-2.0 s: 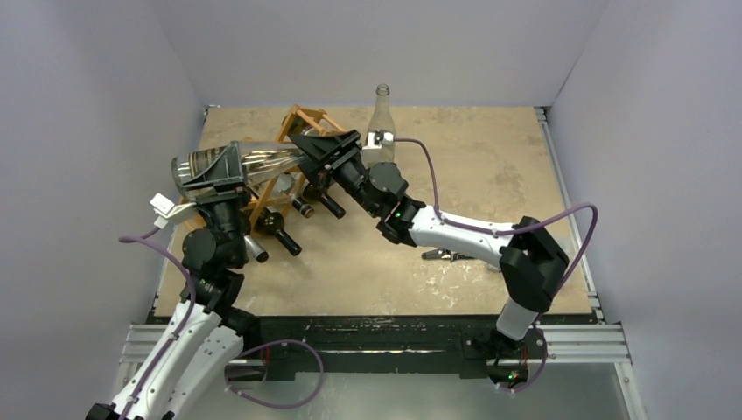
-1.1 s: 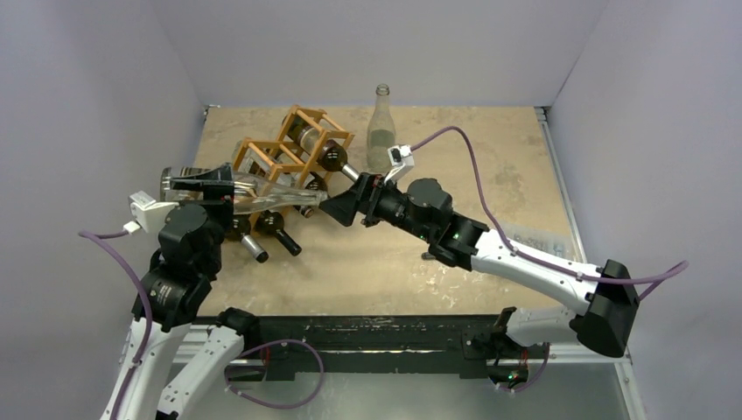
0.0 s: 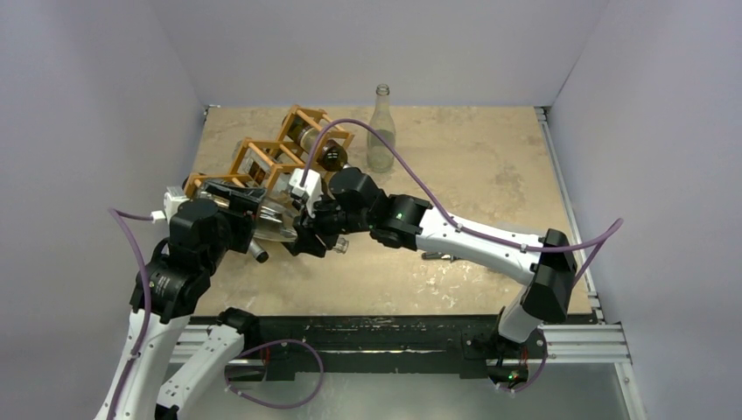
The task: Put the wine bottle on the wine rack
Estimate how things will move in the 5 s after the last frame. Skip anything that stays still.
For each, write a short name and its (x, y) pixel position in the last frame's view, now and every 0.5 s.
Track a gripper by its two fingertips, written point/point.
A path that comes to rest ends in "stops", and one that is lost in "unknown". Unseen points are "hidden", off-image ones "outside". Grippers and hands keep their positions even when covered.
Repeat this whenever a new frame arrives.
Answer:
clear bottle with dark label: (257, 215) (256, 207) (261, 188) (274, 150) (280, 135) (288, 140) stops
robot's left gripper: (256, 219)/(264, 190) (259, 225)/(267, 193) (236, 209)/(243, 179) (186, 217)/(200, 198) (153, 233)/(175, 217) (150, 236)/(174, 221) (154, 235)/(176, 221) (159, 235)/(181, 221) (167, 233)/(190, 217) (171, 237)/(194, 221) (174, 238)/(197, 222)
robot's right gripper: (293, 247)/(300, 231) (295, 253)/(303, 238) (283, 230)/(292, 216) (292, 183)/(305, 176) (291, 171)/(304, 165) (302, 171)/(315, 165) (293, 166)/(313, 156) (295, 151)/(322, 136) (321, 107)/(358, 96) (362, 80)/(399, 75) (365, 88)/(394, 84)

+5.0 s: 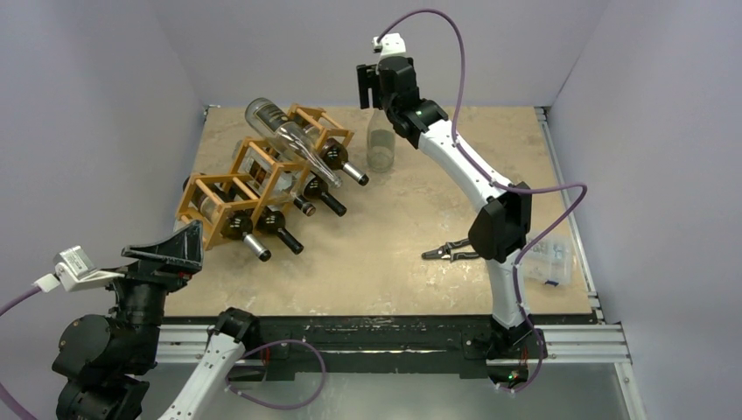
plain clear glass bottle: (380, 132) (380, 132) (390, 145) (408, 140) (379, 135) (307, 156) (278, 152) (254, 152) (248, 160) (255, 177) (264, 204)
robot's left gripper: (174, 238)/(197, 222) (179, 239)/(200, 223) (183, 239)/(204, 224) (202, 235)/(222, 219) (230, 214)/(246, 204) (276, 190)/(278, 179) (271, 186)/(267, 169) (254, 158)/(246, 140) (247, 150)/(237, 136) (254, 170)/(244, 156) (259, 209)/(260, 189)
robot's right gripper: (365, 88)/(393, 84) (366, 93)/(386, 90) (382, 104)/(393, 102) (446, 98)/(457, 103) (446, 83)/(450, 90) (358, 94)/(360, 102) (331, 95)/(332, 102) (318, 109)/(318, 116) (311, 121)/(311, 127) (315, 178)/(328, 177) (335, 244)/(353, 219)

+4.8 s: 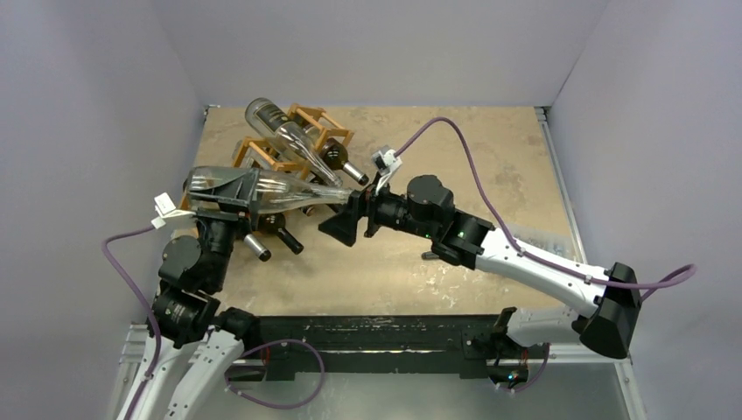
plain clear glass bottle: (262, 190) (267, 220) (269, 226) (267, 228) (258, 226) (240, 213) (238, 195) (242, 176) stops
robot's left gripper: (258, 188)/(255, 170) (262, 220)/(264, 200) (267, 225)/(270, 204) (268, 228)/(273, 206) (250, 233)/(257, 206) (216, 231)/(227, 207) (141, 254)/(160, 237) (115, 267)/(141, 249) stops
robot's right gripper: (320, 226)/(340, 208) (334, 240)/(352, 210) (305, 263)/(318, 234) (297, 260)/(304, 242) (286, 266)/(293, 250) (263, 257)/(271, 244) (252, 226)/(265, 218) (251, 207)/(266, 204) (250, 204)/(264, 202) (249, 206)/(266, 202) (249, 182)/(277, 172)

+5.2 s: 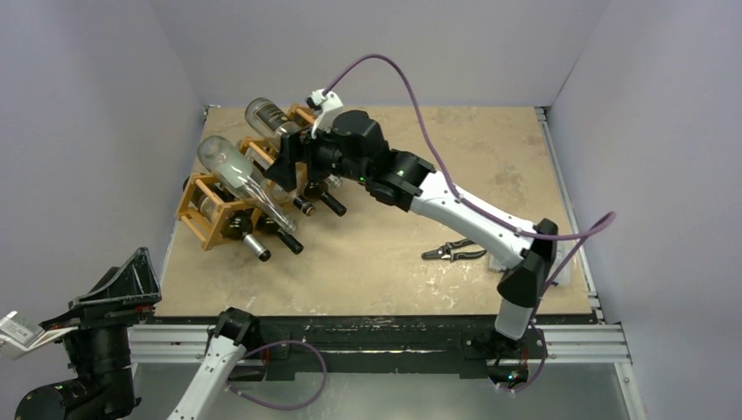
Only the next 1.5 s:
robot's left gripper: (114, 267)/(141, 249) (111, 255)/(142, 237) (118, 237)/(154, 223) (123, 225)/(161, 211)
robot's right gripper: (268, 171)/(298, 157) (381, 150)/(420, 138) (520, 144)/(560, 144) (549, 152)/(589, 154)

